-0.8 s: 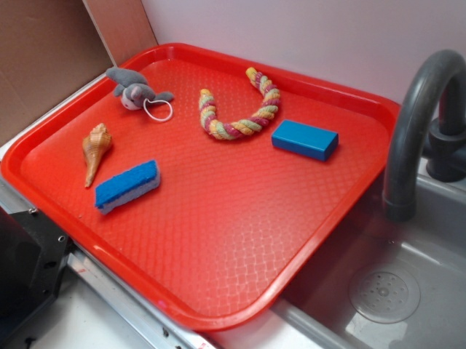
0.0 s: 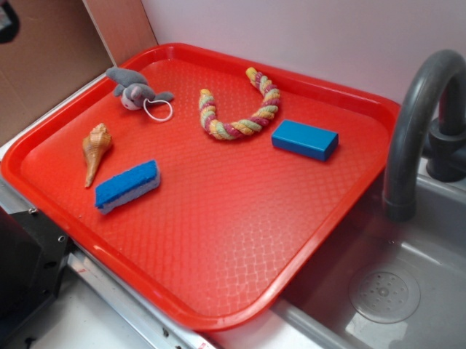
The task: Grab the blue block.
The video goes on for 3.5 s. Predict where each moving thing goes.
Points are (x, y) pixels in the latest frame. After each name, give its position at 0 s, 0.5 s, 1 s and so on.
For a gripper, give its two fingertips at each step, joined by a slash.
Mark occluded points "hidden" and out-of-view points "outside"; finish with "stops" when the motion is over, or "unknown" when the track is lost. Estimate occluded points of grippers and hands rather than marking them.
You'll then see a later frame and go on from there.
blue rectangular block: (305, 140) (305, 140) (305, 140) (305, 140) (305, 140) (306, 139) (312, 135) (272, 116)
robot's right gripper: outside/(15, 36) (105, 17)/(108, 49) (200, 35)/(186, 74) (274, 73)/(247, 108) (310, 119)/(277, 151) (325, 138)/(292, 169) (323, 144)/(299, 168) (262, 94)/(250, 121)

